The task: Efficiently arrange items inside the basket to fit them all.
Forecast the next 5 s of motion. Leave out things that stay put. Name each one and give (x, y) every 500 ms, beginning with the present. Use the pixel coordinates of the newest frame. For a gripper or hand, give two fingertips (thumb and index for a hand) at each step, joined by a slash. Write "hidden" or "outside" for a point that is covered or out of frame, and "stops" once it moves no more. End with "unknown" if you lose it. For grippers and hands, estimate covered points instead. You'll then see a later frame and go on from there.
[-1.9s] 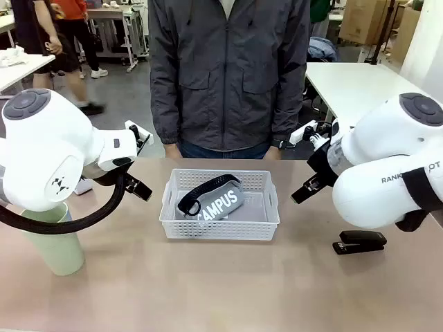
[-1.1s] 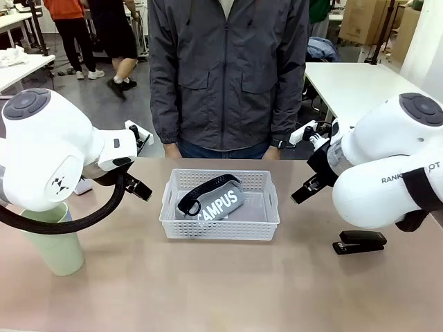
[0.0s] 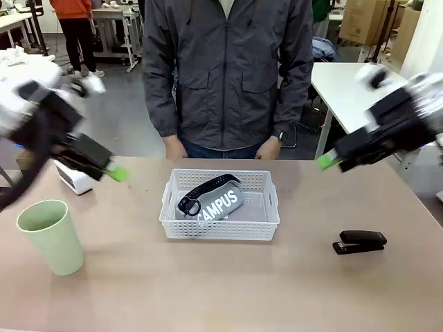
gray CAMPUS pencil case: (210, 199) (210, 199) (209, 194) (255, 199) stops
hand on the left: (187, 156)/(181, 165) (198, 151)/(195, 163) (202, 182)/(176, 194) (254, 190)/(248, 211) (235, 141)/(235, 149) (200, 162)/(194, 170) (187, 159)/(182, 167) (185, 158)/(180, 167) (186, 159)/(180, 167) (190, 159)/(184, 167) (196, 158)/(190, 166)
hand on the right: (256, 157)/(262, 165) (235, 139)/(233, 152) (222, 164)/(228, 177) (246, 168)/(258, 178) (251, 132)/(255, 138) (291, 162)/(297, 170) (265, 158)/(270, 166) (258, 158)/(264, 165) (259, 158)/(264, 165) (262, 158)/(267, 166) (265, 158)/(271, 166)
robot's left gripper: (122, 177)/(102, 175) outside outside outside outside outside outside (46, 125)/(8, 127) (62, 150)/(28, 151) (62, 152)/(27, 152) (70, 150)/(37, 151)
robot's right gripper: (341, 169)/(320, 164) outside outside outside outside stops

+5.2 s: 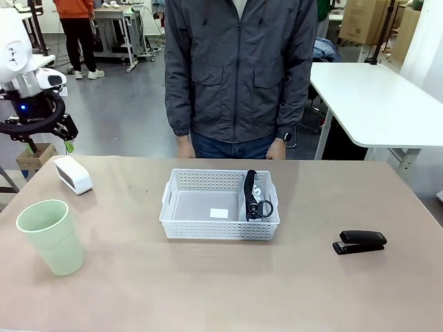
white digital clock: (73, 175) (73, 175) (73, 175) (73, 175) (73, 175) (73, 175) (73, 175) (73, 175) (72, 174) (64, 160) (25, 143)
robot's left gripper: (69, 151)/(37, 152) (76, 145)/(43, 155) (75, 153)/(41, 163) (74, 152)/(41, 163) (79, 156)/(49, 169) (84, 167)/(54, 180) (85, 171)/(56, 184) (75, 179)/(71, 181) (80, 176)/(65, 183) (74, 161)/(58, 168) (41, 144)/(24, 150)

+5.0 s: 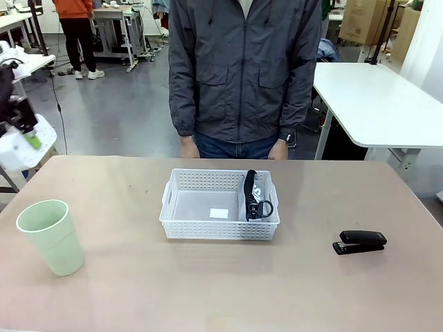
white digital clock: (25, 143) (21, 153) (50, 139) (103, 125) (179, 151) (190, 185) (197, 198) (197, 204) stops
hand on the left: (199, 158)/(194, 166) (203, 158)/(197, 166) (202, 158)/(196, 166) (195, 159)/(190, 167) (183, 160)/(177, 169) (182, 161)/(176, 169) (185, 161)/(179, 169) (186, 161)/(181, 169) (187, 161)/(181, 169) (189, 159)/(184, 167) (193, 155)/(190, 162)
hand on the right: (268, 158)/(273, 166) (273, 159)/(279, 166) (276, 159)/(281, 167) (274, 159)/(279, 167) (260, 159)/(265, 167) (259, 159)/(264, 168) (260, 160)/(266, 168) (262, 160)/(267, 168) (262, 159)/(267, 168) (256, 158)/(261, 166) (235, 148)/(234, 155)
robot's left gripper: (41, 144)/(24, 150) (25, 161)/(12, 163) (32, 155)/(18, 157) (114, 129)/(102, 125) (185, 162)/(175, 155) (195, 197)/(185, 189) (201, 208)/(192, 198) (204, 213)/(190, 198) (205, 211)/(190, 194) (205, 182)/(188, 165) (99, 85)/(87, 88)

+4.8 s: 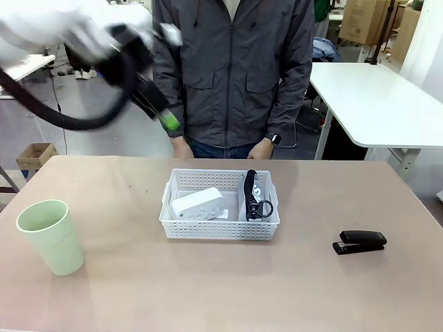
white digital clock: (198, 206) (198, 206) (200, 210) (200, 215) stops
hand on the left: (193, 156)/(188, 163) (194, 154)/(193, 160) (192, 184)/(176, 205) (195, 185)/(178, 207) (196, 168)/(188, 186) (189, 148)/(191, 157) (176, 158)/(170, 166) (167, 159)/(162, 167) (164, 159)/(159, 167) (171, 159)/(166, 167) (178, 159)/(172, 167)
hand on the right: (248, 157)/(253, 165) (216, 135)/(207, 140) (217, 170)/(224, 197) (220, 180)/(228, 208) (221, 169)/(221, 191) (229, 150)/(223, 160) (244, 159)/(248, 167) (245, 160)/(250, 168) (248, 160)/(253, 168) (254, 160)/(259, 168) (260, 160)/(265, 168)
robot's left gripper: (166, 119)/(151, 112) outside/(4, 102) outside outside stops
robot's right gripper: outside outside outside outside outside outside outside (435, 192)/(409, 175) (415, 204)/(379, 205) (415, 205)/(378, 206) (402, 209)/(374, 218)

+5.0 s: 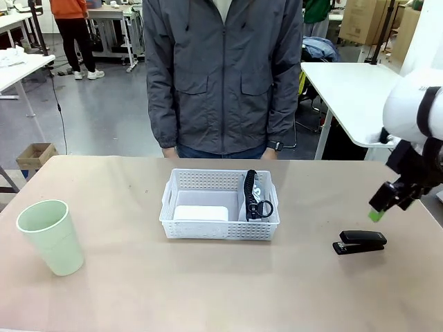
black stapler: (360, 242) (360, 242) (360, 242) (360, 242) (360, 242) (360, 242) (360, 242) (360, 242) (360, 242) (367, 246) (395, 234)
hand on the left: (178, 159)/(172, 167) (183, 159)/(178, 167) (186, 159)/(181, 167) stops
robot's right gripper: (402, 209)/(374, 218) (380, 207)/(384, 234) (371, 210)/(397, 239) (369, 211)/(395, 241) (357, 218)/(381, 247) (351, 228)/(372, 256) (353, 236)/(369, 258) (355, 242)/(364, 255) (355, 242)/(363, 253) (361, 245)/(369, 255) (390, 238)/(397, 249)

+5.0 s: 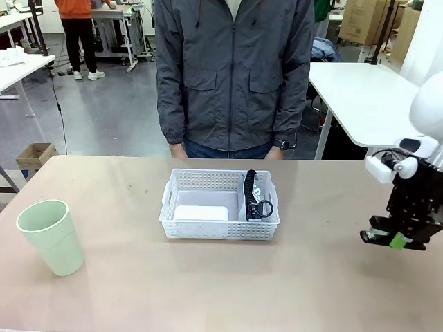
black stapler: (395, 234) (392, 232) (354, 209) (292, 172) (231, 163) (204, 177) (204, 190) (204, 195) (204, 197) stops
hand on the right: (265, 159)/(271, 167) (264, 159)/(270, 167) (264, 159)/(269, 167) (264, 159)/(269, 167) (263, 159)/(269, 167) (263, 159)/(269, 167) (262, 159)/(268, 167) (261, 159)/(266, 167) (260, 159)/(265, 167) (258, 159)/(264, 167) (251, 158)/(256, 166)
robot's right gripper: (390, 238)/(397, 249) (387, 233)/(393, 244) (375, 220)/(380, 231) (292, 175)/(295, 185) (222, 156)/(221, 164) (201, 178)/(200, 185) (204, 195)/(202, 202) (203, 196)/(201, 203) (205, 195)/(201, 206) (210, 179)/(204, 197) (243, 152)/(235, 164)

